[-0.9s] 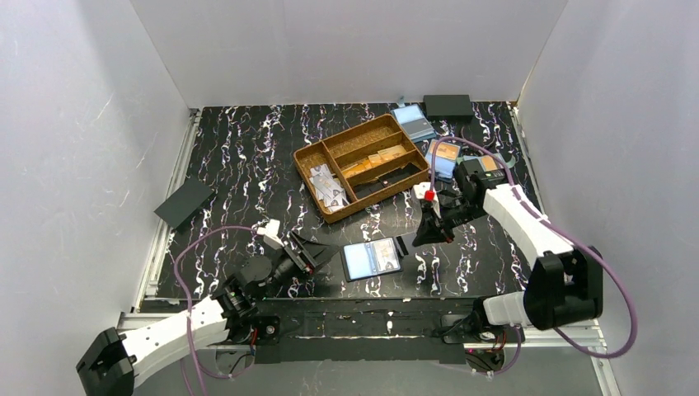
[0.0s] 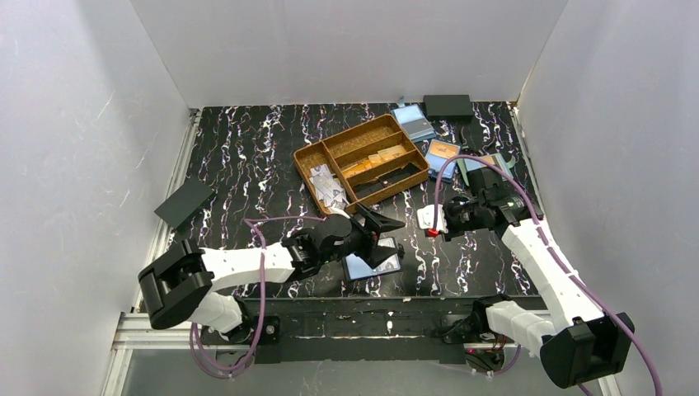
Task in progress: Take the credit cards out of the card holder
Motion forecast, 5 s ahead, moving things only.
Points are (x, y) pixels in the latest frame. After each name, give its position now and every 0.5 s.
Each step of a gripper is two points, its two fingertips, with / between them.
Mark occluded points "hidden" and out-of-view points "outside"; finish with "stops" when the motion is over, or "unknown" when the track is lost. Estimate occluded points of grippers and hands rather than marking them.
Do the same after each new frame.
white credit card: hidden hidden (412, 228) (380, 226) (335, 202) (325, 181) (328, 179) (328, 188) stops
robot's left gripper: (397, 248)/(404, 226) (416, 237)/(417, 230) (414, 232)/(414, 232) (376, 237)/(376, 237) (327, 210)/(327, 210) (326, 182)/(326, 182) (335, 183)/(335, 183) (328, 188)/(336, 182) (306, 173)/(328, 163) (286, 204)/(310, 202) (258, 207)/(286, 210)
robot's right gripper: (424, 226)/(424, 226) (421, 229)/(421, 229) (423, 238)/(420, 227) (417, 250)/(416, 214) (417, 240)/(424, 213) (418, 237)/(427, 209) (419, 236)/(428, 208) (420, 236)/(429, 208) (423, 233)/(433, 206) (432, 218)/(450, 200) (459, 146)/(488, 141)

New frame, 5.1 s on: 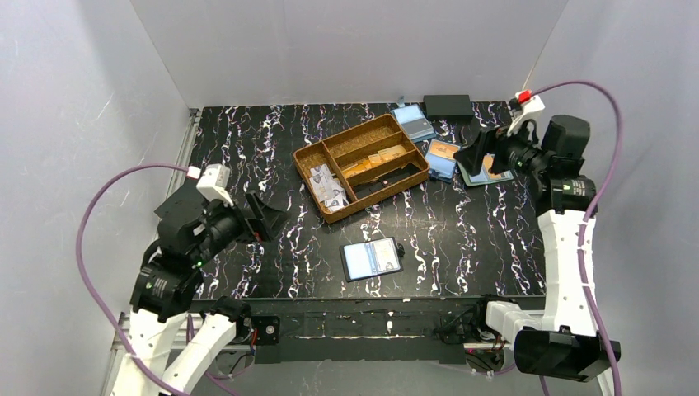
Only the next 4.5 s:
robot's left gripper: (262, 209)/(289, 211) (239, 211)/(269, 212) (232, 216)/(262, 215) (235, 217)/(265, 215) (241, 224)/(269, 220) (247, 221)/(275, 218) (253, 218)/(280, 215) (256, 218)/(283, 215) stops
robot's right gripper: (455, 153)/(483, 146) (471, 139)/(503, 139) (477, 138)/(510, 138) (480, 141)/(513, 140) (481, 144)/(516, 142) (486, 147)/(522, 145) (487, 148)/(522, 147) stops

